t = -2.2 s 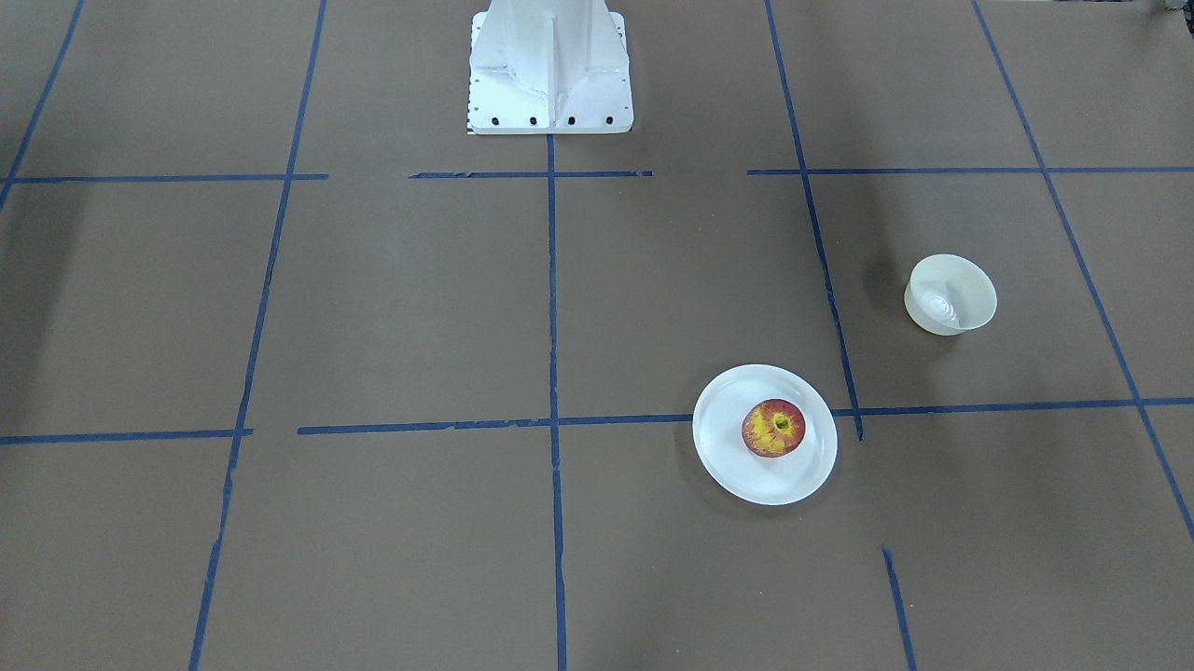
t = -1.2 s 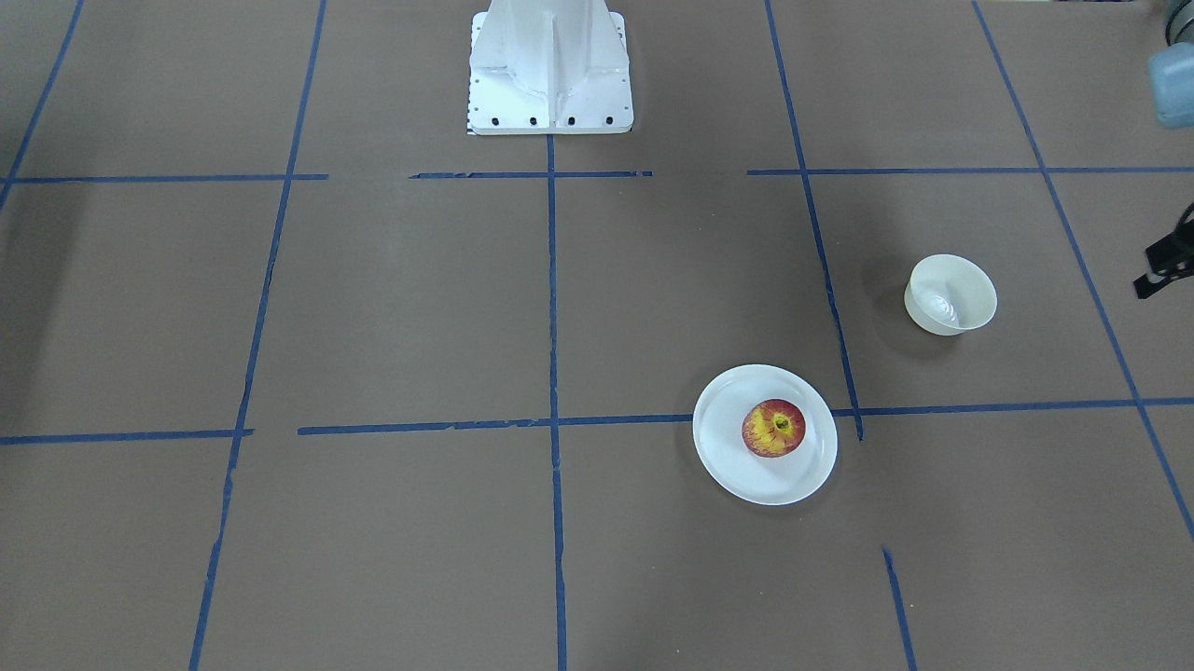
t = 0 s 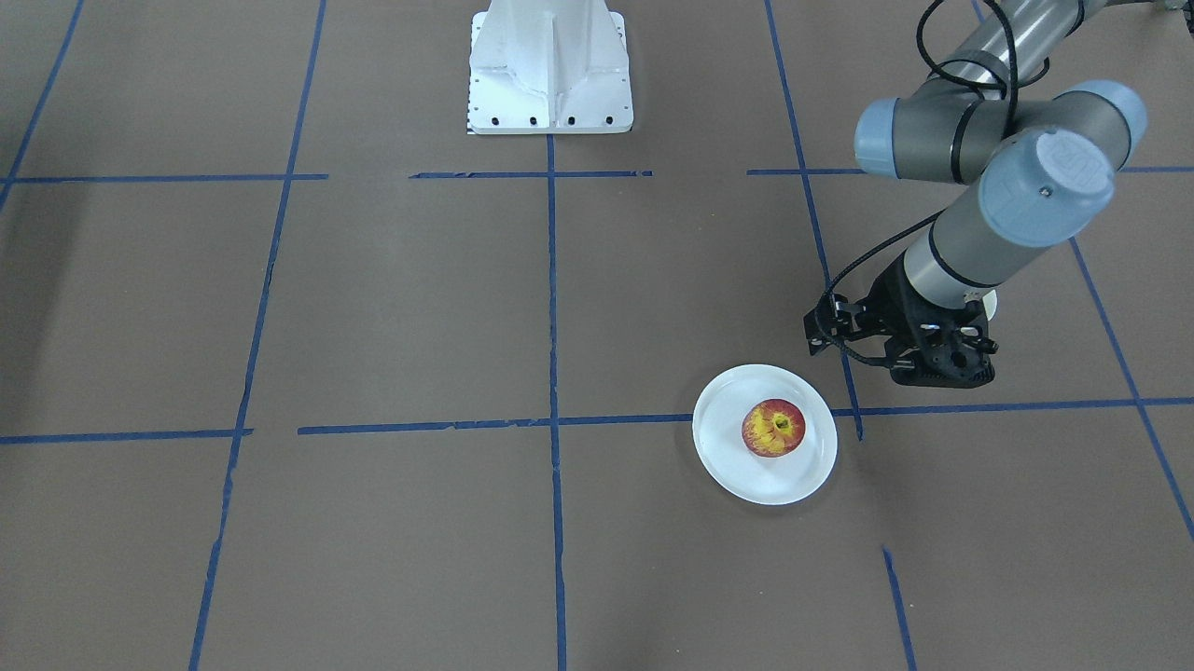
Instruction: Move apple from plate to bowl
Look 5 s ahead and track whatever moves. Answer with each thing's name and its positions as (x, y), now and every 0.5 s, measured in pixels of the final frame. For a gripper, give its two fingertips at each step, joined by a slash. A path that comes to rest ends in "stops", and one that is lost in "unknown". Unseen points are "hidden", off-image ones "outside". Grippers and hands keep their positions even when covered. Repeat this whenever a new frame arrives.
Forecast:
red and yellow apple: (774, 429) (774, 429) (774, 429) (774, 429) (774, 429) (806, 423) (839, 416) (916, 344) (983, 281) (988, 280) (972, 284)
robot's left gripper: (886, 352)/(816, 347) (852, 396)/(782, 396) (823, 417)/(756, 419) (814, 425)/(748, 426) (803, 424)/(739, 424) (798, 427)/(743, 426) (850, 419)/(799, 418) (926, 328)/(875, 323) (1003, 283)/(955, 279) (1004, 283)/(958, 281) (978, 282)/(934, 281)

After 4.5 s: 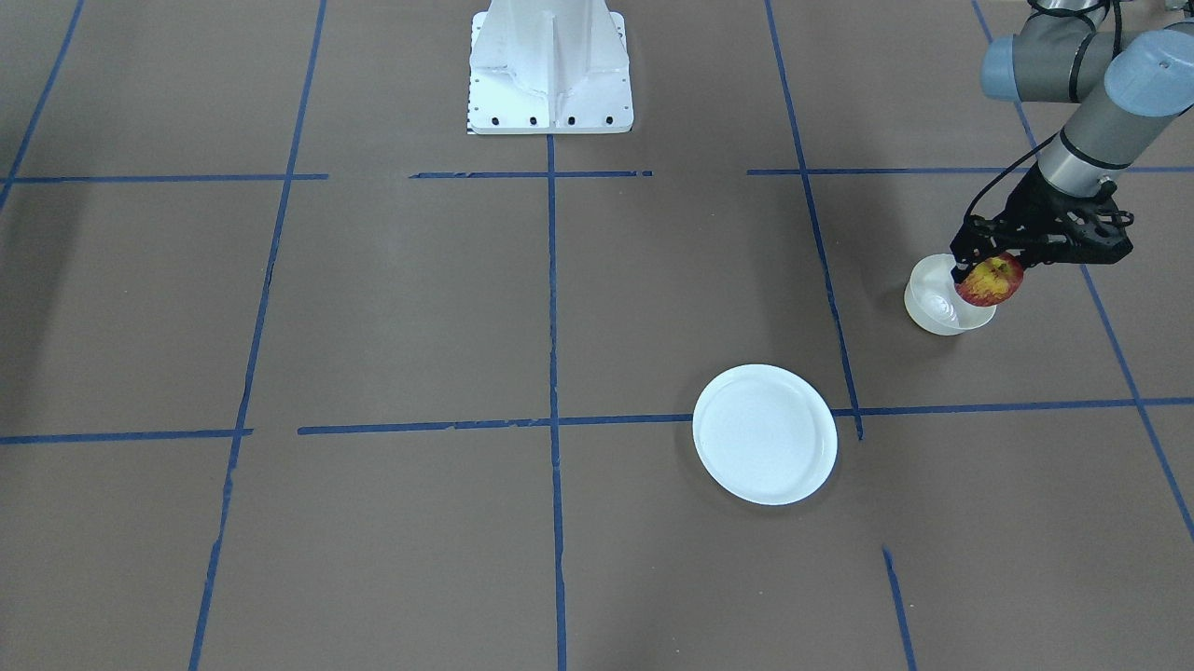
red and yellow apple: (989, 280) (973, 284) (957, 289) (942, 293) stops
robot's left gripper: (1005, 282)/(959, 281) (978, 282)/(934, 281) (971, 282)/(926, 280) (980, 279)/(921, 275) (1002, 275)/(939, 262) (1103, 280)/(1030, 260) outside/(1162, 260) outside outside stops

